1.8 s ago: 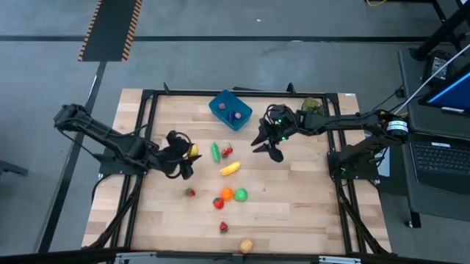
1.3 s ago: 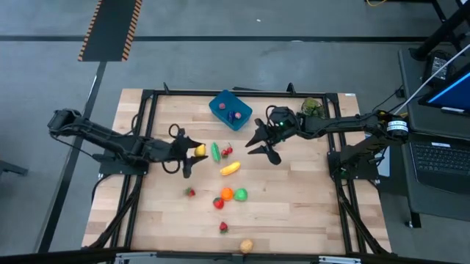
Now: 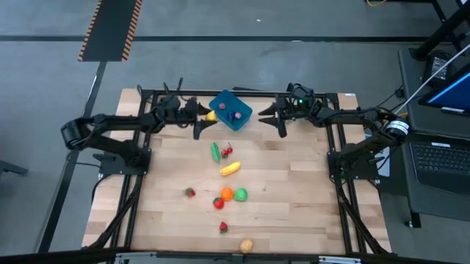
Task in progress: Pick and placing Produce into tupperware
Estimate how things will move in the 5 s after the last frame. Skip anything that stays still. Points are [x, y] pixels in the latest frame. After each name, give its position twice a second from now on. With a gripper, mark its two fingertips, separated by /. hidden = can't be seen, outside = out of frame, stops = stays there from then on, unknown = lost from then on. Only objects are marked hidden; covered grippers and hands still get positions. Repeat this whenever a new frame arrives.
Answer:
yellow toy lemon: [211, 116] [226, 104] [227, 94] [223, 93] [221, 94] hidden hidden hidden hidden hidden [227, 103]
robot's left gripper: [217, 113]/[218, 121] [232, 100]/[234, 108] [230, 94]/[233, 101] [225, 92]/[228, 99] [223, 92]/[226, 100] [221, 94]/[224, 102] [225, 96]/[228, 103] [225, 99]/[228, 106] [226, 100]/[228, 107] [227, 99]/[229, 109] [218, 86]/[221, 97]

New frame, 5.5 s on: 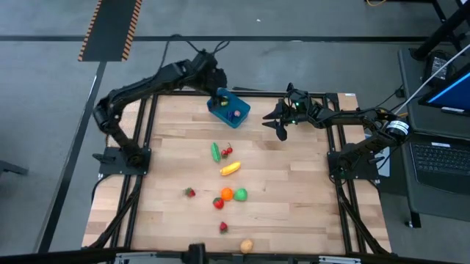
robot's left gripper: [226, 89]/[228, 101] [209, 111]/[211, 123] [194, 126]/[196, 139] [192, 134]/[194, 146] [193, 140]/[193, 153] [192, 145]/[192, 158] stops
robot's right gripper: [263, 124]/[263, 119] [261, 128]/[261, 122] [253, 139]/[252, 133] [249, 154]/[248, 146] [248, 183]/[245, 169] [240, 196]/[239, 182] [239, 202]/[238, 188] stops

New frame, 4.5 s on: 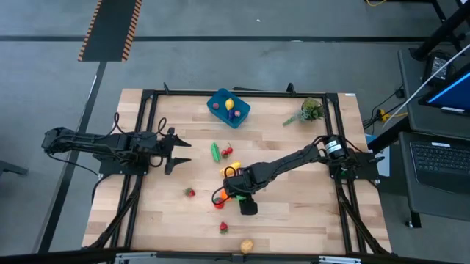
green toy lime: [241, 194] [241, 194] [240, 194] hidden hidden hidden hidden hidden hidden [269, 151] [271, 146]
robot's right gripper: [242, 203]/[241, 190] [242, 204]/[240, 191] [241, 202]/[240, 192] [241, 202]/[240, 192] [239, 196]/[239, 186] [241, 180]/[243, 170] [251, 171]/[254, 160] [254, 168]/[258, 158] [260, 161]/[261, 151] [264, 157]/[264, 147] [266, 153]/[264, 143]

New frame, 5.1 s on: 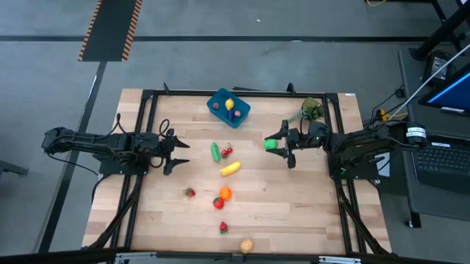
green toy lime: [271, 144] [266, 127] [249, 112] [245, 107] [240, 102] [239, 103] [238, 106] [238, 109] [238, 110] stops
robot's right gripper: [266, 149]/[265, 139] [263, 132]/[262, 122] [246, 118]/[245, 109] [238, 109]/[238, 102] [240, 107]/[240, 100] [238, 107]/[238, 100] [237, 112]/[238, 106] [238, 115]/[238, 108] stops

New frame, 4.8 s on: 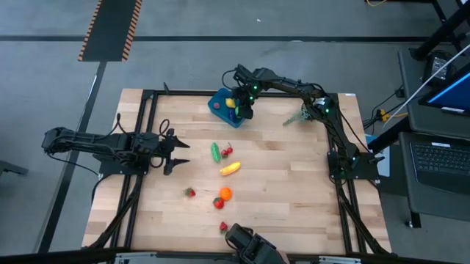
robot's left gripper: [190, 148]/[190, 160] [190, 148]/[190, 160] [190, 147]/[190, 159] [190, 144]/[190, 156] [190, 144]/[190, 156] [190, 143]/[191, 156] [192, 143]/[193, 154] [194, 153]/[194, 165] [194, 169]/[193, 182] [194, 182]/[191, 195] [194, 187]/[191, 200]
robot's right gripper: [238, 116]/[239, 109] [237, 116]/[238, 107] [232, 108]/[233, 98] [229, 116]/[230, 106] [229, 116]/[228, 104] [252, 124]/[253, 111] [269, 139]/[268, 125] [270, 141]/[269, 128] [270, 141]/[269, 128] [269, 143]/[269, 130] [267, 145]/[267, 133]

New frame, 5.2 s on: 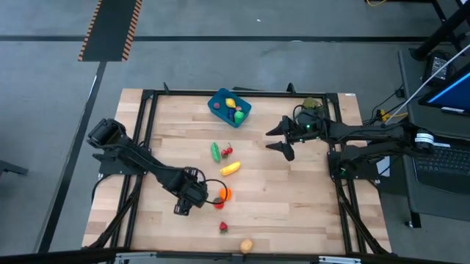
red toy strawberry: hidden hidden hidden hidden hidden hidden [189, 159] [196, 154] [202, 146] [209, 138] [219, 122]
robot's left gripper: [193, 187]/[191, 200] [193, 187]/[190, 199] [191, 189]/[190, 198] [190, 191]/[190, 197] [192, 183]/[192, 189] [189, 159]/[190, 165] [192, 155]/[193, 161] [200, 157]/[200, 164] [203, 151]/[203, 157] [210, 136]/[211, 141] [224, 121]/[224, 126]
robot's right gripper: [266, 147]/[266, 135] [264, 153]/[264, 142] [264, 157]/[263, 145] [264, 160]/[263, 149] [264, 161]/[263, 149] [264, 162]/[263, 150] [265, 165]/[262, 153] [264, 166]/[262, 153] stops

